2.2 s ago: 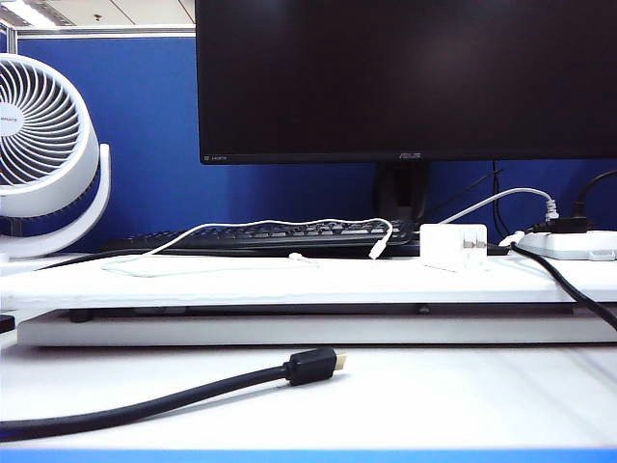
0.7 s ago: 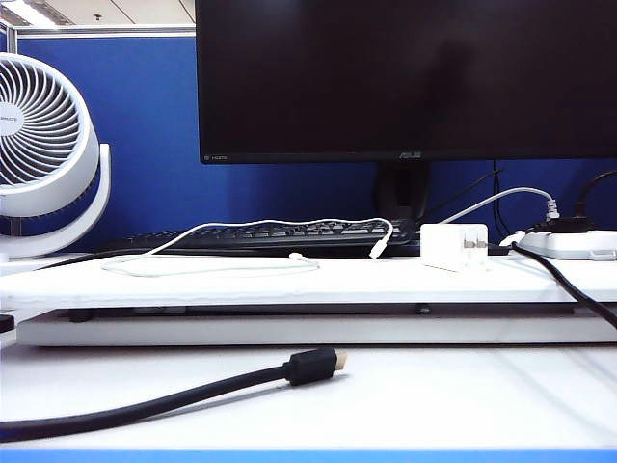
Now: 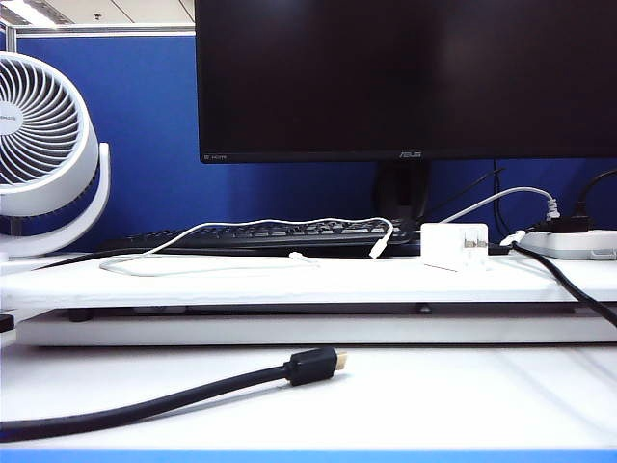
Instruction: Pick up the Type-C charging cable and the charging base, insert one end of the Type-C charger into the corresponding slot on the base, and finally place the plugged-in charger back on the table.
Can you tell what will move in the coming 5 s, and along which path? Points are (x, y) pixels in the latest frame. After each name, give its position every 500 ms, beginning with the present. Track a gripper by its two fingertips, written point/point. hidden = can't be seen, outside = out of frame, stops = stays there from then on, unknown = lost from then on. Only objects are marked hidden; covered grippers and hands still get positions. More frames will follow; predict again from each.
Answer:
white Type-C charging cable: (241, 245) (241, 245) (241, 245) (241, 245) (241, 245) (241, 245) (241, 245) (242, 245) (244, 244) (242, 216) (251, 196)
robot's left gripper: outside (194, 27)/(195, 26) (294, 96)/(295, 95) (358, 172)/(363, 169) (389, 228)/(413, 227) (376, 236)/(400, 236) (387, 247)/(410, 246) (394, 256)/(406, 256) (413, 248)/(416, 248) (394, 95)/(397, 91) (414, 2)/outside

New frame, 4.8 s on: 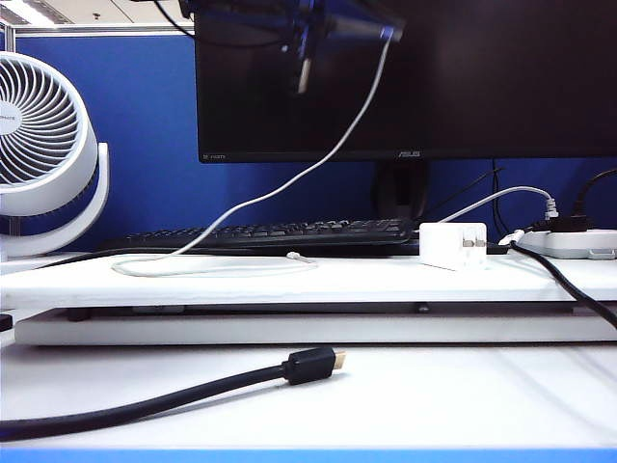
white Type-C charging cable: (248, 198) (259, 191) (245, 192) (203, 198) (186, 197) (166, 197) (166, 197) (168, 197) (167, 197) (167, 197) (173, 192)
white charging base: (453, 247) (453, 247) (453, 247) (453, 247) (453, 247) (453, 247) (452, 247) (445, 247) (425, 218) (336, 21) hidden
robot's left gripper: (409, 25)/(410, 20) outside outside outside outside outside outside outside outside outside outside
robot's right gripper: outside outside outside (470, 49)/(471, 50) (412, 86)/(413, 86) (442, 171)/(455, 172) (405, 242)/(478, 243) (423, 273)/(471, 268) (415, 265)/(439, 266) outside/(330, 13) outside

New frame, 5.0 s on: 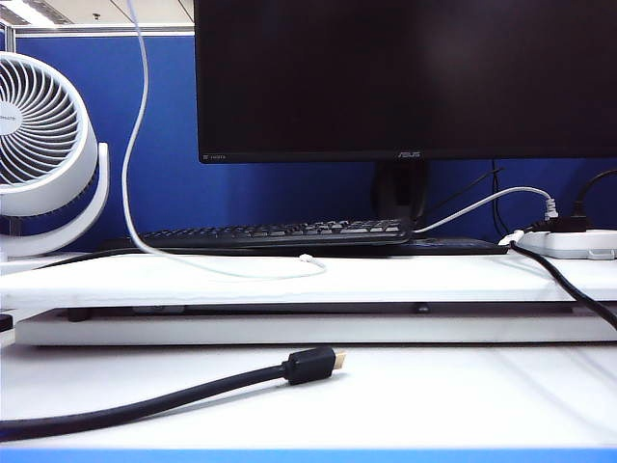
white Type-C charging cable: (174, 192) (171, 194) (178, 198) (188, 200) stops

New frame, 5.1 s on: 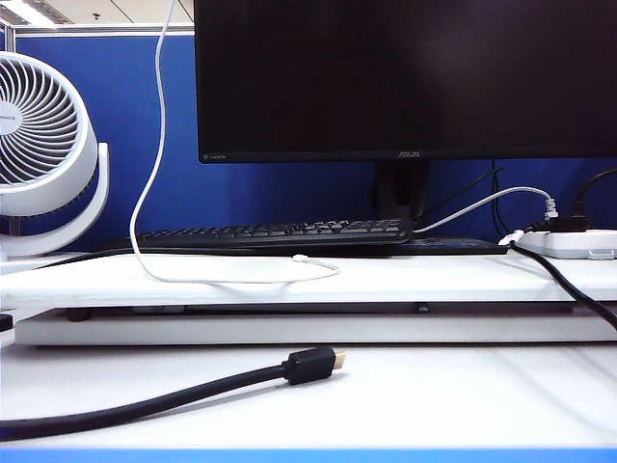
white Type-C charging cable: (193, 200) (193, 200) (193, 200) (194, 200) (195, 200) (196, 200) (203, 198) (218, 197) (239, 221) (236, 248) (240, 249)
robot's left gripper: outside outside outside outside outside outside outside outside (355, 150)/(359, 147) (386, 240)/(390, 238) (378, 254)/(389, 252)

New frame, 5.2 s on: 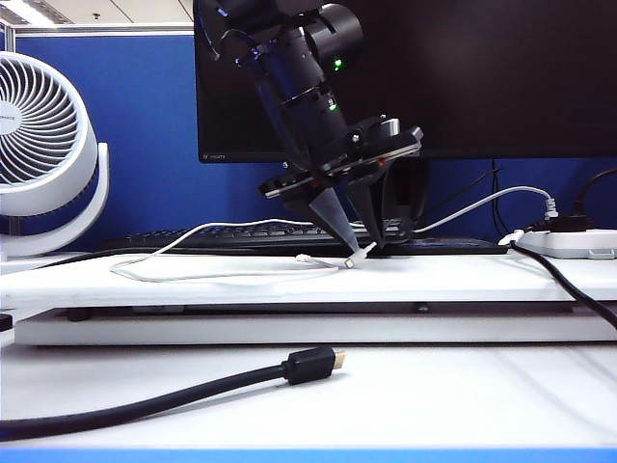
white Type-C charging cable: (241, 249) (241, 249) (241, 249) (241, 249) (241, 246) (242, 247) (244, 248) (250, 234) (264, 194) (311, 200) (325, 217)
robot's left gripper: (370, 255)/(398, 249) (382, 218)/(410, 209) (367, 228)/(379, 227) (371, 238)/(393, 235) (368, 258)/(388, 257) (373, 261)/(391, 260) (385, 264)/(389, 264) (426, 186)/(429, 184) outside outside outside

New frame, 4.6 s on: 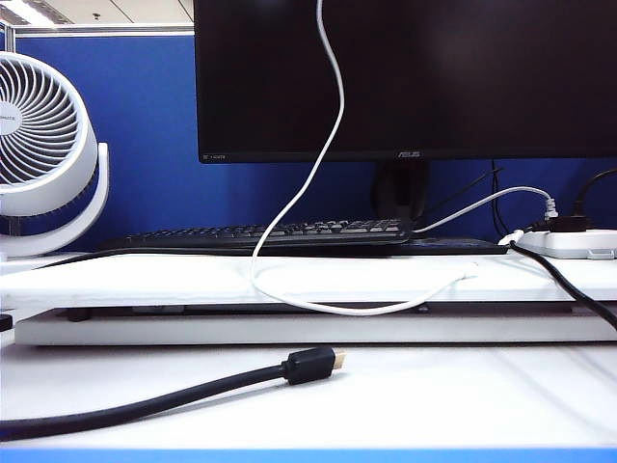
white Type-C charging cable: (325, 204) (325, 221) (320, 226) (316, 223) (315, 222) (317, 221) (317, 218) (321, 215) (325, 211) (329, 209) (330, 207)

